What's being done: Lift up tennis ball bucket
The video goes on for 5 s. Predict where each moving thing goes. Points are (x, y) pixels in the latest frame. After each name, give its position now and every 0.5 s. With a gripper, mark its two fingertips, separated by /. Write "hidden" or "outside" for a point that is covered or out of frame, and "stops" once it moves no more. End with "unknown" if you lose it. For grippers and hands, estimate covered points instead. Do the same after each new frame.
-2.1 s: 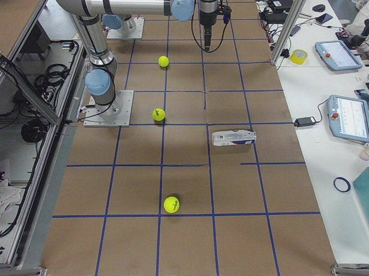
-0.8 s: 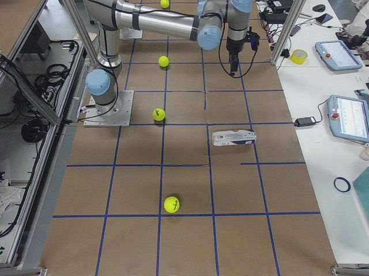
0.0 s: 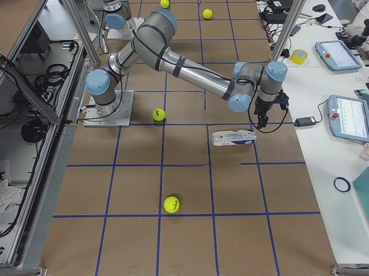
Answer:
clear tennis ball can with white label: (234, 137) (234, 137) (234, 138) (235, 138) (235, 129) (233, 104) (229, 85) (224, 72) (218, 58) (213, 56) (209, 54)
robot's right gripper: (256, 114)/(258, 128) (252, 124)/(255, 138) (250, 131)/(253, 145) (248, 134)/(250, 146) (251, 129)/(255, 140) (251, 101)/(256, 111) (237, 69)/(246, 76) (224, 52)/(233, 57) (217, 48)/(228, 50) (207, 44)/(217, 45) (203, 45)/(213, 45)

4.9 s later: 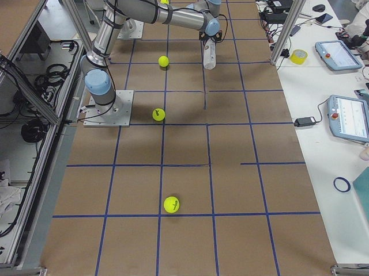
clear tennis ball can with white label: (210, 54) (206, 54) (203, 53) (202, 51) (202, 51) (203, 52) stops
robot's left gripper: outside outside outside outside outside outside/(192, 1) (197, 6)/(198, 12) (205, 23)/(205, 27) (207, 39)/(208, 39) stops
robot's right gripper: (204, 45)/(214, 45) (200, 44)/(210, 45) (198, 44)/(208, 45) (198, 39)/(210, 40) (202, 41)/(214, 42) (207, 37)/(220, 41) (209, 30)/(222, 38) (200, 19)/(211, 30) (201, 25)/(205, 37) (203, 28)/(204, 39) (204, 31)/(202, 42)

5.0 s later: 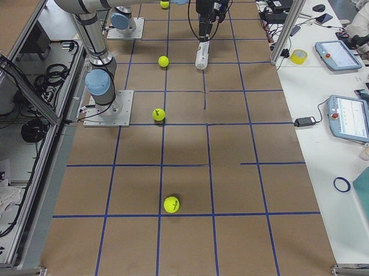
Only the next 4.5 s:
clear tennis ball can with white label: (202, 55) (207, 43) (212, 32) (217, 32) (221, 32) (222, 34) (221, 36) stops
robot's left gripper: (206, 41)/(206, 41) (209, 32)/(210, 32) (215, 19)/(215, 19) (223, 14)/(223, 14) (223, 24)/(223, 24) (221, 29)/(221, 30) (222, 26)/(221, 30) (217, 7)/(215, 16) outside/(193, 7) outside/(191, 1)

